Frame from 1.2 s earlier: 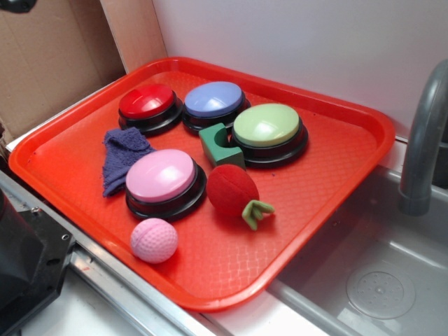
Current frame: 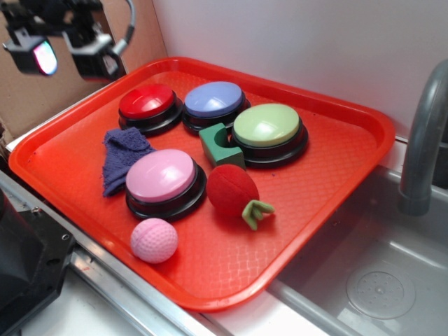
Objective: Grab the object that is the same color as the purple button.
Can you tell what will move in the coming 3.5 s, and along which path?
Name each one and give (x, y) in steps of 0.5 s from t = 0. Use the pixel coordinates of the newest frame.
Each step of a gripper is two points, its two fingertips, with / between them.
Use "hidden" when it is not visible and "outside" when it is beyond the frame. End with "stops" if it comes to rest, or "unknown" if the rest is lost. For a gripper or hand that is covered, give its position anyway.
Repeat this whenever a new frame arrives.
purple cloth: (124, 158) (124, 158) (124, 158) (123, 159) (121, 160) (115, 156) (107, 147) (94, 106)
robot's right gripper: (52, 80)/(102, 84) (80, 122)/(128, 123) (88, 140)/(135, 139) (97, 152)/(140, 150) (110, 152)/(132, 151) (114, 152)/(127, 151) (99, 124)/(112, 125) (94, 65)/(105, 69)

